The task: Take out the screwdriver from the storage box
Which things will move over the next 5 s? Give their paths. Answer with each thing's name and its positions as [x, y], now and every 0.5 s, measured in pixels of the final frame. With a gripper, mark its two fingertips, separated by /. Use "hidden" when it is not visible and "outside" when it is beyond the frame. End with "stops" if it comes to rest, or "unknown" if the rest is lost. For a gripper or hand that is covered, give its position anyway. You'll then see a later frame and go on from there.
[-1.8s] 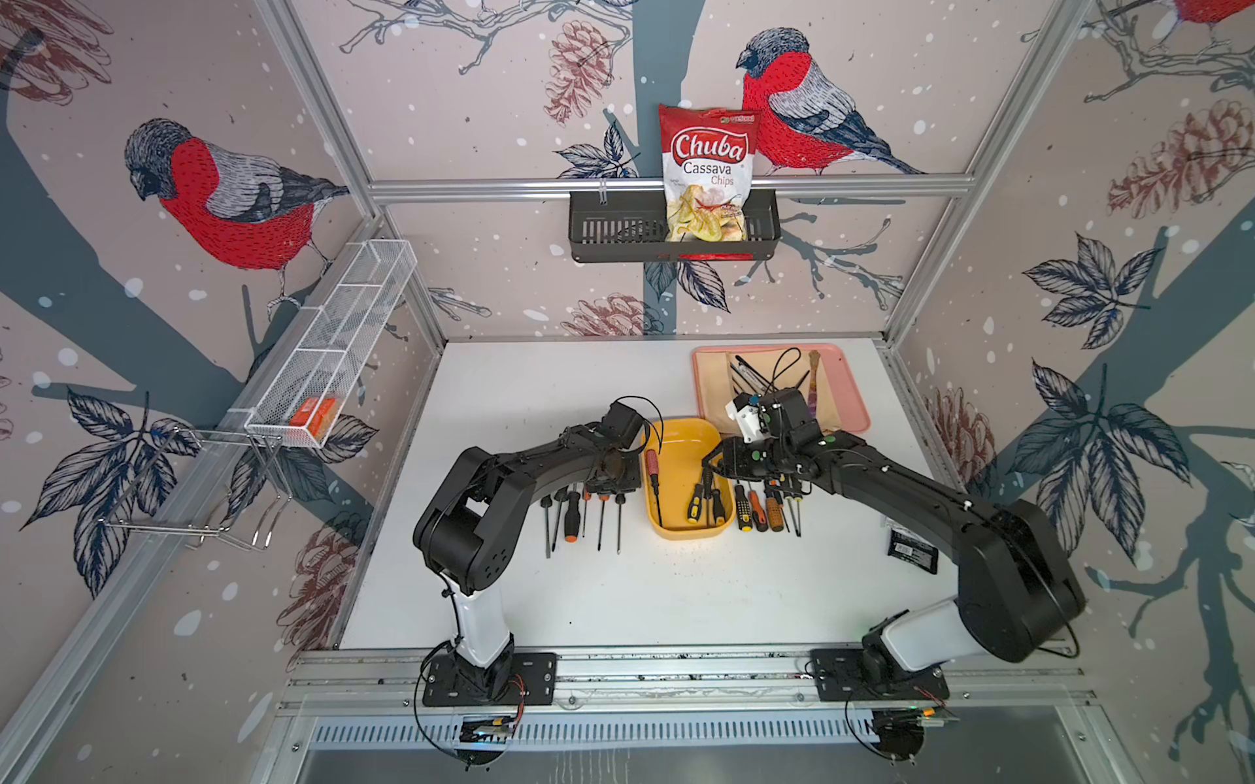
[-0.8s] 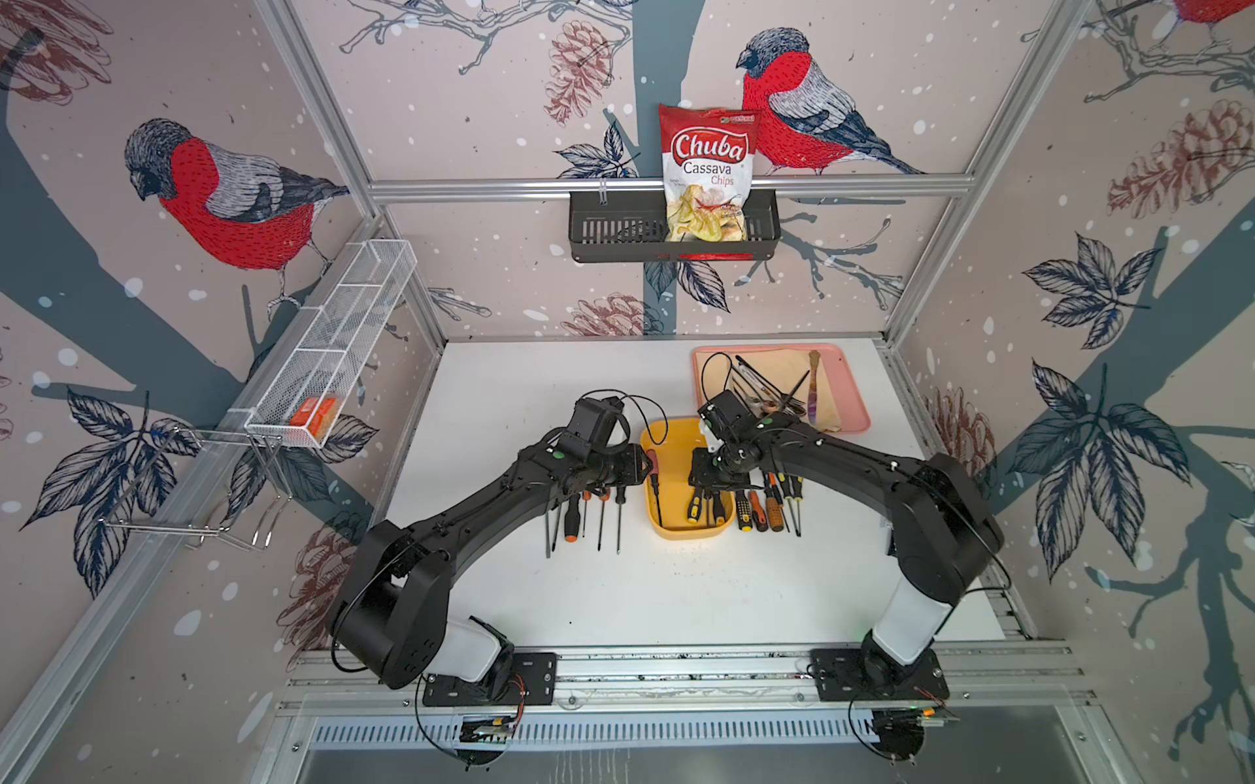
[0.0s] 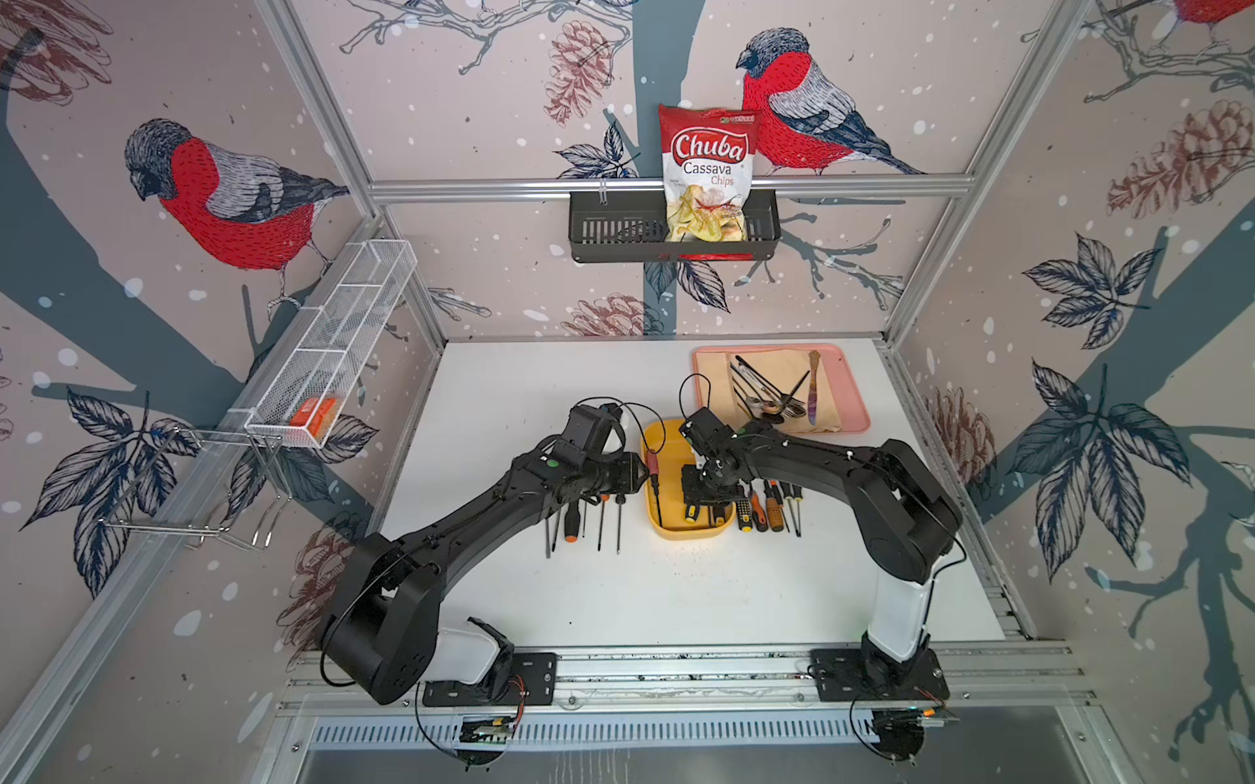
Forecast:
short black-and-yellow screwdriver: [696, 490] [696, 490] [724, 456] [783, 462] [811, 478] stops
robot's left gripper: [632, 473]/[648, 473] [631, 475]/[646, 475] [644, 475]/[659, 474] [678, 473]/[693, 473] [682, 472]/[697, 473] [679, 472]/[695, 473] [672, 473]/[689, 473] [664, 474]/[682, 472] [653, 480]/[675, 477] [648, 479]/[669, 475] [649, 480]/[661, 478]
robot's right gripper: [685, 501]/[700, 501] [687, 498]/[694, 498] [706, 469]/[714, 469] [788, 468]/[796, 469] [810, 491]/[818, 492] [805, 495]/[819, 496] [800, 473]/[817, 475] [745, 459]/[759, 461] [720, 470]/[732, 470] [730, 468]/[741, 469] [733, 469]/[744, 471]

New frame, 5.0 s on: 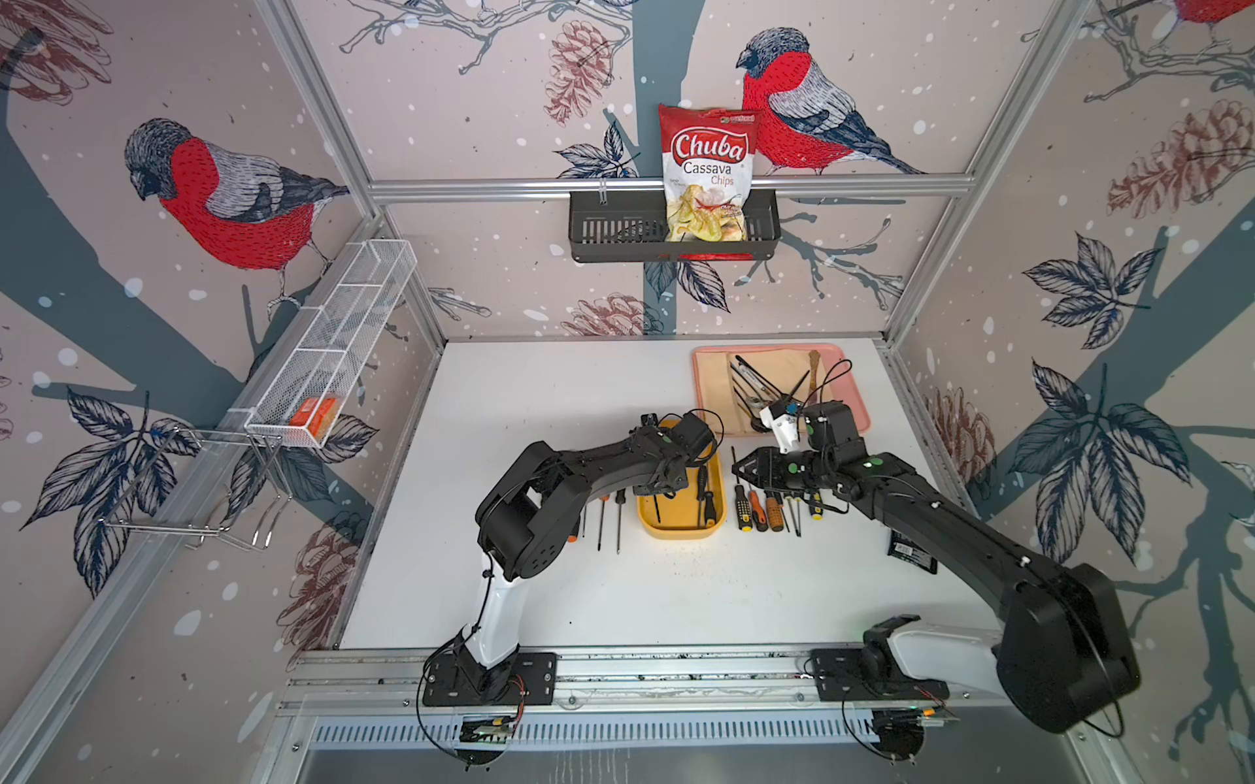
red-handled screwdriver: [653, 484] [657, 482] [659, 471] [601, 472] [549, 488] [531, 503] stops
robot's left gripper: [649, 480]/[661, 478] [656, 478]/[659, 478] [661, 463]/[666, 462] [613, 461]/[618, 460] [544, 488]/[549, 487] [527, 501]/[531, 500] [525, 506]/[535, 504] [526, 500]/[538, 498] [549, 479]/[564, 476] [603, 470]/[620, 468] [608, 473]/[625, 472]
robot's right gripper: [733, 469]/[744, 471] [737, 466]/[748, 468] [737, 469]/[747, 472] [704, 472]/[715, 473] [681, 473]/[692, 474] [678, 474]/[689, 475] [679, 473]/[690, 474] [681, 469]/[693, 470] [683, 458]/[697, 460] [685, 471]/[701, 473] [685, 484]/[701, 486]

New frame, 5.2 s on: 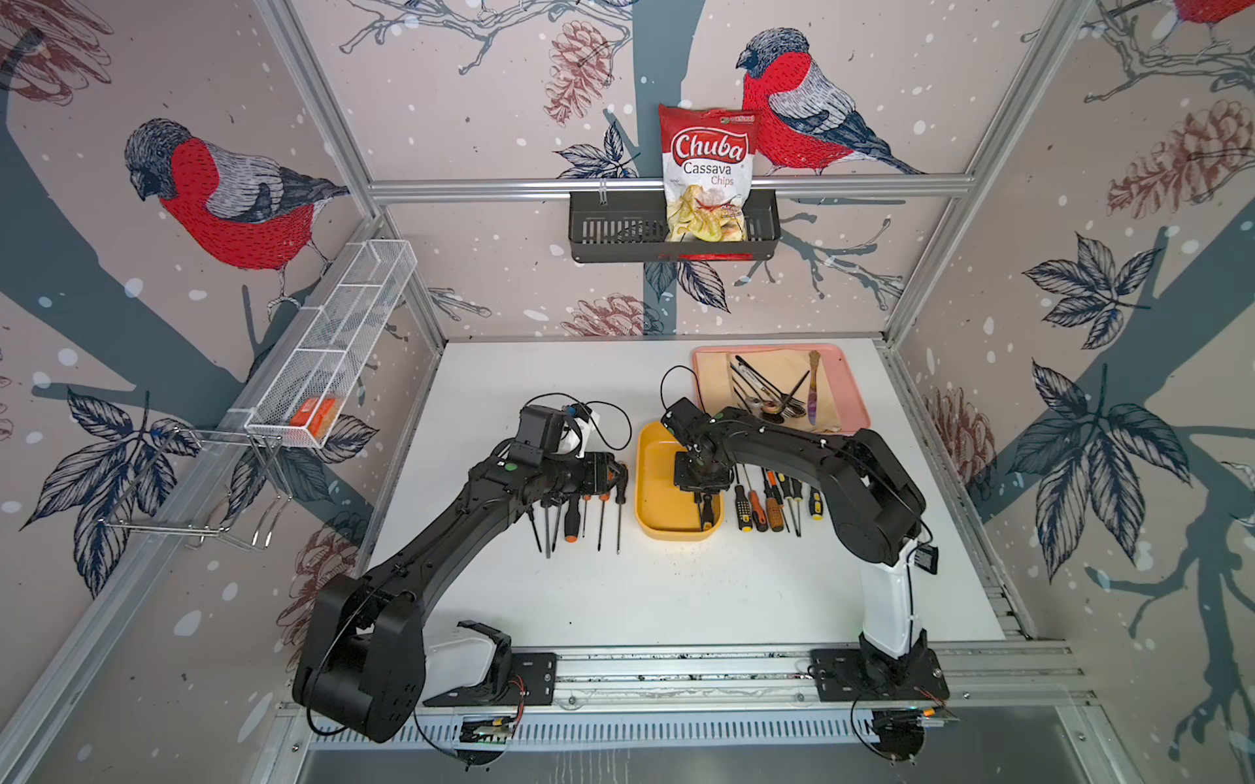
thin black screwdriver: [698, 498] [691, 489] [708, 473] [778, 459] [829, 488] stops
robot's left gripper: [608, 474]/[625, 473] [610, 474]/[627, 473] [631, 472]/[648, 472] [672, 471]/[689, 473] [688, 473]/[705, 476] [682, 476]/[700, 479] [680, 477]/[698, 480] [679, 478]/[697, 481] [674, 478]/[691, 479] [678, 486]/[697, 487] [689, 502]/[709, 504]
robot's right gripper: [686, 487]/[699, 488] [686, 486]/[692, 487] [697, 455]/[703, 455] [768, 452]/[774, 453] [828, 473]/[834, 473] [823, 481]/[829, 482] [822, 484]/[829, 484] [820, 477]/[831, 478] [810, 456]/[821, 458] [771, 457]/[782, 460] [756, 484]/[767, 487]

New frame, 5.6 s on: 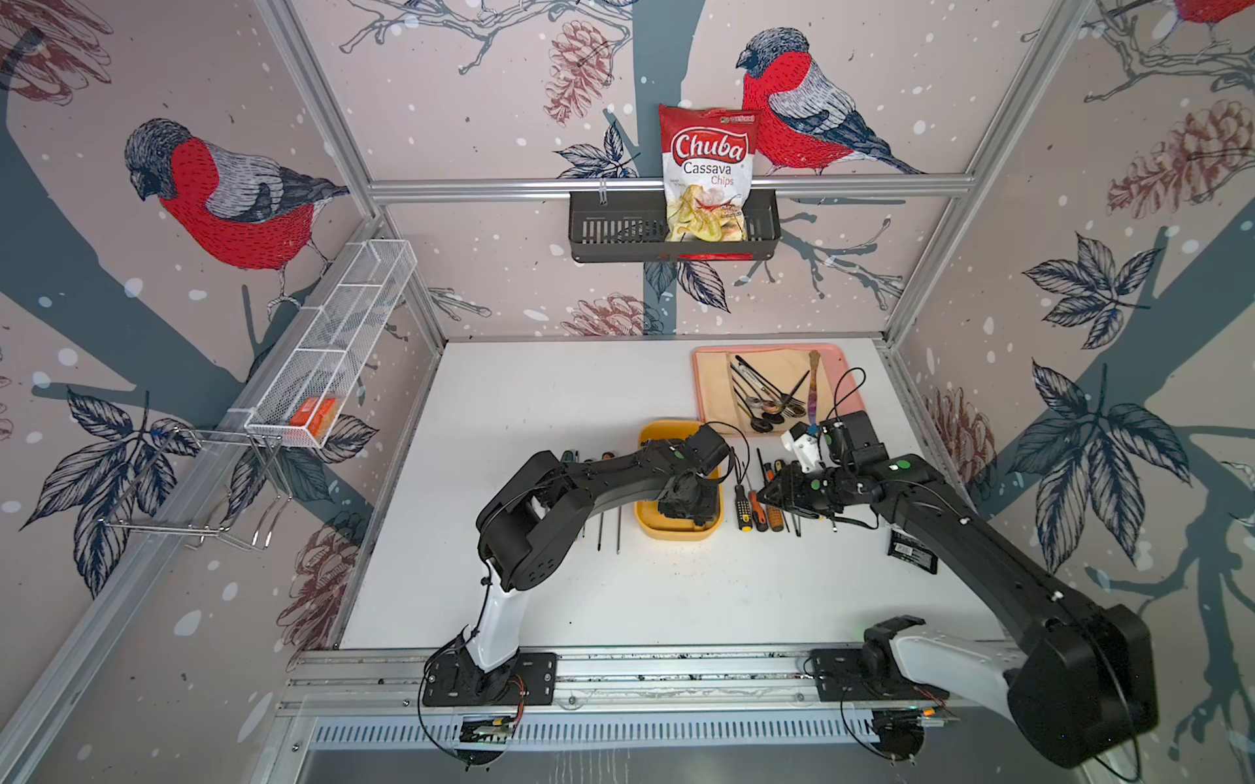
black screwdriver with yellow end cap: [704, 496] [701, 485] [672, 475] [596, 477] [542, 491] [533, 499] [525, 507] stops
robot's left gripper: [688, 511]/[709, 512] [691, 509]/[700, 510] [676, 476]/[685, 477] [585, 480]/[594, 478] [525, 504]/[534, 501] [511, 520]/[520, 517] [515, 523]/[529, 518] [516, 494]/[534, 485] [500, 443]/[543, 427] [466, 437]/[513, 423] [472, 457]/[514, 446]
robot's right gripper: [758, 497]/[769, 501] [758, 498]/[769, 502] [752, 492]/[762, 496] [715, 488]/[725, 491] [702, 487]/[712, 489] [704, 485]/[714, 487] [708, 482]/[718, 485] [721, 463]/[736, 468] [779, 407]/[820, 424] [872, 411]/[920, 438] [854, 449]/[903, 470]

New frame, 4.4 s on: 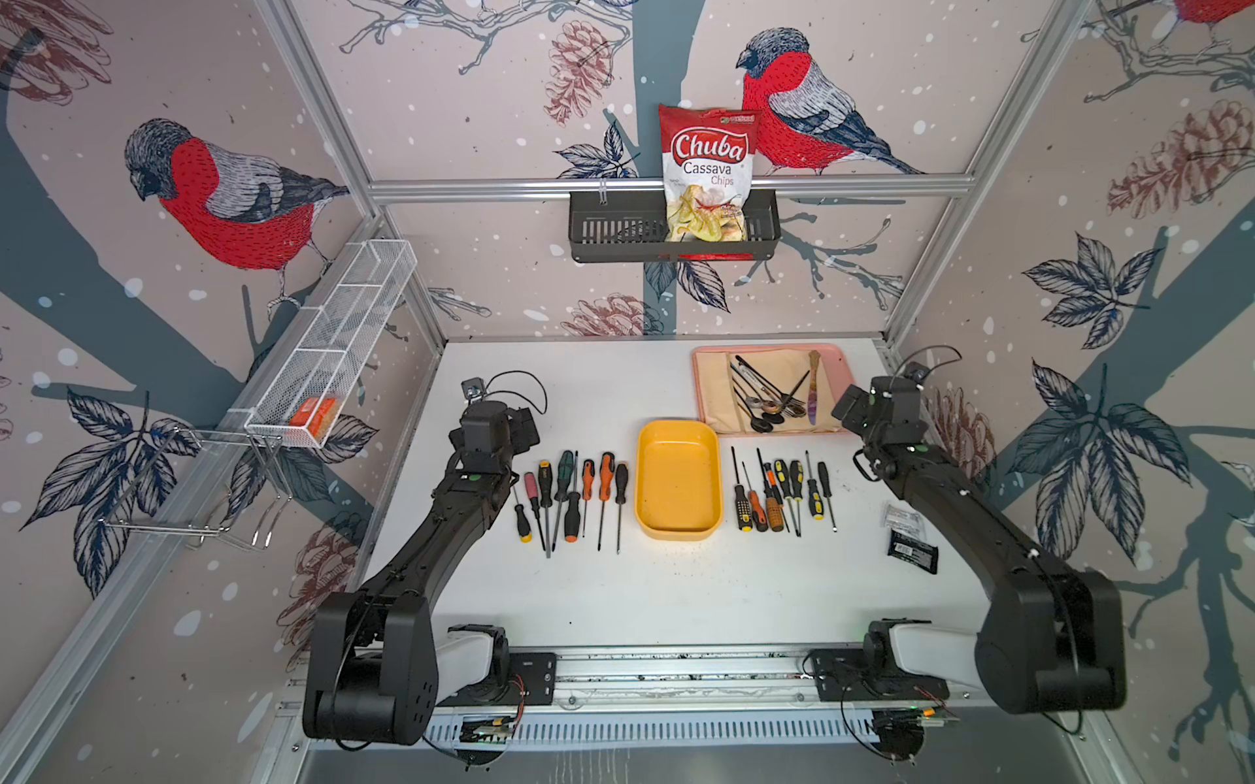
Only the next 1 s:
robot's left gripper: [474, 427]/[520, 413] [469, 451]/[511, 439] [478, 448]/[525, 440]
robot's right gripper: [852, 395]/[899, 419] [856, 458]/[905, 481] [848, 434]/[897, 452]

